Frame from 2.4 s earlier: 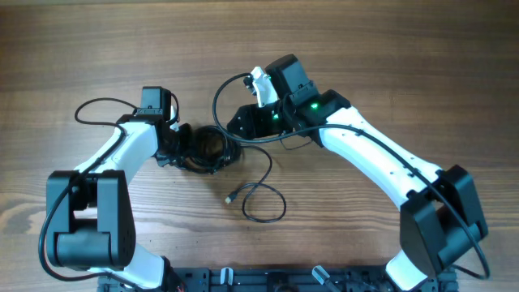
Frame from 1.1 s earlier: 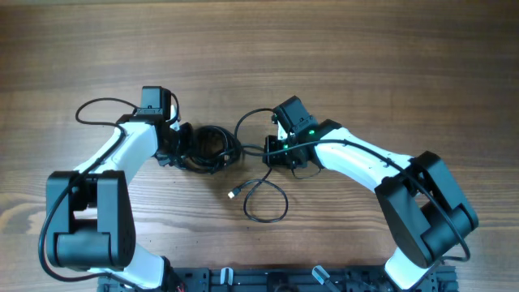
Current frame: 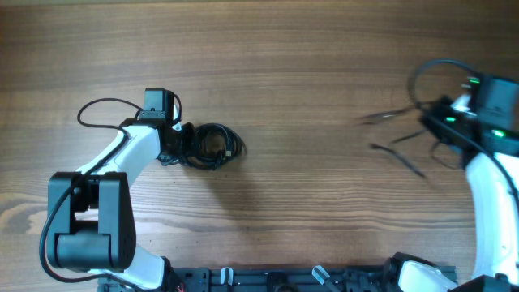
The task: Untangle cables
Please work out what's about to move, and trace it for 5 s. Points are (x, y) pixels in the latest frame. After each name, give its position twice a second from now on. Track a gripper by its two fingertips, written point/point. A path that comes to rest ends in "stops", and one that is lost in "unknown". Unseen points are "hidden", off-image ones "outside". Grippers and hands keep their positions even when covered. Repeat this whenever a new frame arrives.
thin black cable: (403, 140) (408, 146) (451, 96) (476, 136) stops
thick black cable bundle: (213, 146) (213, 146) (213, 146) (214, 145) (219, 145) (227, 142) (237, 131) (239, 131) (231, 132) stops
robot's left gripper: (193, 150)/(196, 149) (193, 151)/(198, 148) (193, 149)/(198, 146) (193, 148)/(200, 144) (194, 147)/(203, 142) (212, 146)/(213, 146) (219, 131)/(219, 131) (223, 131)/(223, 130) (209, 137)/(209, 136) (210, 136)/(210, 136) (213, 135)/(213, 135)
robot's right gripper: (436, 115)/(436, 116) (432, 125)/(433, 127) (481, 70)/(481, 70) (461, 78)/(498, 101) (408, 91)/(434, 114) (327, 131)/(356, 145) (276, 139)/(294, 146) (258, 132)/(268, 135) (243, 137)/(250, 139) (236, 140)/(242, 141) (232, 141)/(238, 142)

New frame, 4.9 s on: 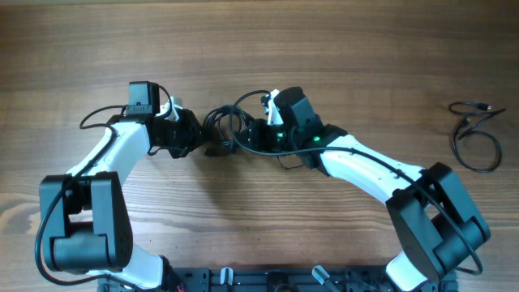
thick black cable bundle: (227, 130) (228, 130) (229, 129) (233, 129) (228, 133) (238, 133) (243, 132) (243, 132) (242, 132) (245, 133) (250, 137)
robot's left gripper: (212, 136)/(212, 135) (214, 135)/(214, 135) (210, 140)/(210, 140) (207, 137)/(207, 137) (198, 138)/(198, 137) (219, 129)/(219, 129) (221, 129)/(221, 129) (221, 129)/(221, 129) (221, 129)/(221, 129) (223, 128)/(224, 128) (219, 132)/(219, 132)
robot's right gripper: (236, 139)/(242, 141) (235, 140)/(236, 141) (251, 134)/(252, 134) (290, 120)/(291, 120) (296, 134)/(306, 137) (269, 136)/(276, 137) (269, 147)/(273, 148) (260, 149)/(266, 149) (260, 142)/(266, 141) (260, 142)/(266, 141) (269, 140)/(270, 140)

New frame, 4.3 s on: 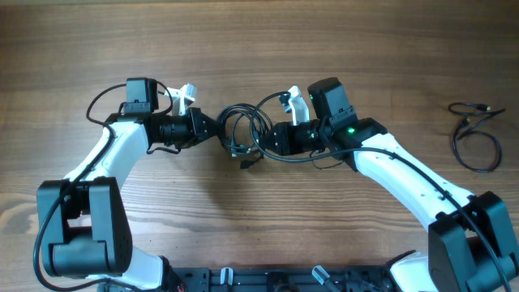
thick black cable bundle: (243, 132) (248, 136) (253, 139) (249, 141) (239, 141) (237, 137) (243, 119) (238, 118) (235, 118) (233, 119) (234, 122)
robot's left gripper: (222, 129)/(223, 128) (223, 128)/(224, 128) (217, 138)/(217, 137) (214, 138)/(214, 138) (185, 144)/(195, 132) (198, 141)/(216, 120) (209, 146)/(230, 125) (216, 143)/(235, 126) (213, 142)/(232, 126) (211, 142)/(230, 127) (218, 136)/(220, 135)
robot's right gripper: (260, 142)/(267, 141) (264, 140)/(265, 140) (291, 147)/(292, 147) (327, 144)/(327, 144) (291, 150)/(292, 150) (280, 147)/(280, 147) (287, 135)/(287, 135) (260, 141)/(261, 141) (256, 141)/(257, 141) (248, 138)/(249, 139) (243, 146)/(244, 147)

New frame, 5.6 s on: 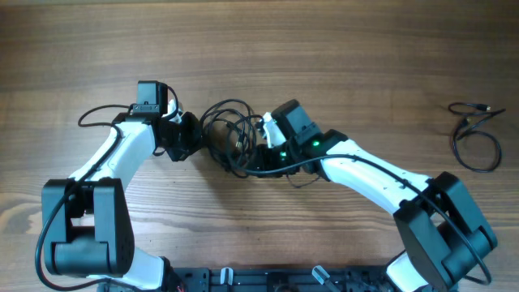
thick black cable bundle: (230, 137) (240, 144) (233, 138) (228, 135) (236, 138) (256, 146) (242, 141) (232, 132) (223, 123) (212, 117) (211, 127)
robot's left gripper: (207, 140)/(207, 140) (211, 141)/(211, 141) (205, 139)/(205, 139) (201, 139)/(201, 139) (204, 140)/(204, 139) (220, 141)/(220, 141) (196, 141)/(197, 139) (185, 153)/(206, 126) (187, 152)/(207, 126) (189, 149)/(204, 129) (198, 138)/(198, 137)
robot's right gripper: (248, 171)/(248, 171) (285, 169)/(286, 169) (278, 152)/(278, 152) (255, 150)/(255, 150) (277, 156)/(278, 156) (332, 159)/(332, 159) (280, 148)/(281, 148) (231, 142)/(231, 142) (248, 136)/(248, 136) (221, 128)/(221, 128) (217, 139)/(217, 139)

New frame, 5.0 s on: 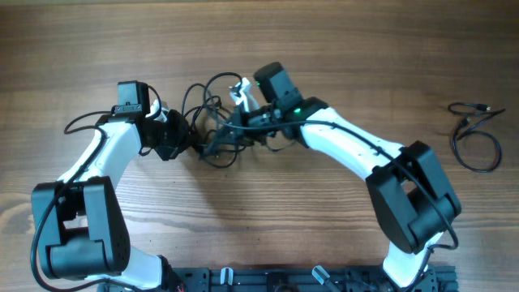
thick black cable bundle: (211, 127) (230, 135) (244, 141) (234, 137) (233, 132) (232, 127) (224, 127) (217, 130) (206, 134) (198, 132) (198, 129)
robot's left gripper: (198, 138)/(198, 137) (198, 139)/(198, 139) (204, 140)/(204, 139) (196, 140)/(196, 139) (200, 134)/(200, 133) (213, 127)/(213, 126) (197, 132)/(198, 131) (200, 135)/(200, 133) (184, 147)/(184, 146) (162, 160)/(163, 157) (176, 153)/(193, 132)
robot's right gripper: (217, 139)/(217, 139) (276, 144)/(277, 144) (317, 149)/(318, 149) (290, 147)/(301, 147) (285, 152)/(304, 155) (264, 138)/(281, 143) (262, 145)/(276, 150) (232, 136)/(246, 147) (226, 159)/(227, 159) (231, 157)/(239, 159) (239, 148)/(255, 152)

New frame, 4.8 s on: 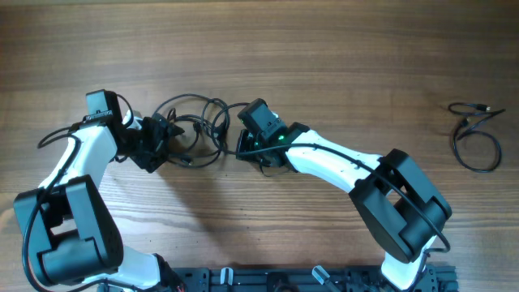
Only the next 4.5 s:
thick black cable bundle: (193, 131) (206, 127) (205, 132) (203, 138) (201, 151) (200, 162) stops
robot's left gripper: (169, 156)/(183, 131) (176, 149)/(202, 131) (197, 130)/(200, 128) (229, 155)/(232, 154) (190, 188)/(190, 188) (226, 156)/(226, 156) (228, 154)/(228, 154) (226, 170)/(227, 170) (223, 160)/(223, 160) (219, 127)/(227, 126)
robot's right gripper: (238, 150)/(249, 153) (242, 146)/(263, 151) (264, 128)/(287, 138) (265, 125)/(289, 135) (263, 125)/(287, 134) (261, 126)/(286, 134) (257, 128)/(280, 132) (257, 130)/(279, 131) (256, 131)/(275, 131) (262, 127)/(284, 131)

